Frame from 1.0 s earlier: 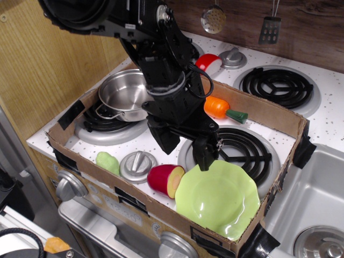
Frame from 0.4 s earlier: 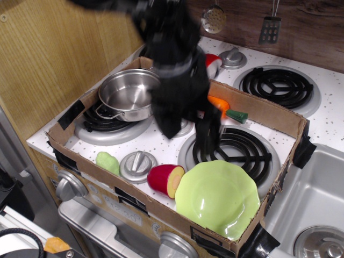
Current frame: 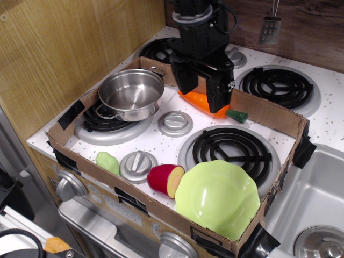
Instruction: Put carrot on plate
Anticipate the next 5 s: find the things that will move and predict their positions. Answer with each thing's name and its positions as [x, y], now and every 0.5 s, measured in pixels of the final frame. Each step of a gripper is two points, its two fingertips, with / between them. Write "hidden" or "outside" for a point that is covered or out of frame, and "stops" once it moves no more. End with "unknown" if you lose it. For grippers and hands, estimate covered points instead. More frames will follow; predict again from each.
orange toy carrot with green stem: [213, 106] [213, 106] [213, 106] [212, 107] [206, 111] [200, 110] [191, 108] [193, 98] [198, 128] [219, 175] [217, 175]
black robot gripper: [185, 94]/[214, 112] [221, 105]/[228, 129] [235, 103]/[230, 132] [227, 102]/[215, 130] [230, 108]/[207, 131] [224, 110]/[203, 128] [211, 112]/[196, 125] [215, 103]/[201, 114] [229, 129]/[218, 144] [258, 179]/[256, 200] [251, 180]/[250, 199]

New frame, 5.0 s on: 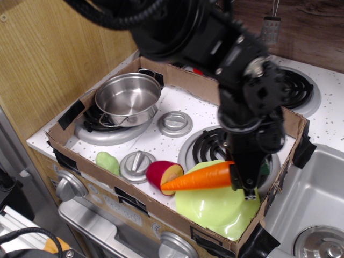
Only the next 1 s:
orange toy carrot with green stem: [217, 175] [214, 187] [212, 199]
black robot gripper: [251, 180]/[250, 199] [253, 181]/[252, 203] [256, 183]/[254, 206]

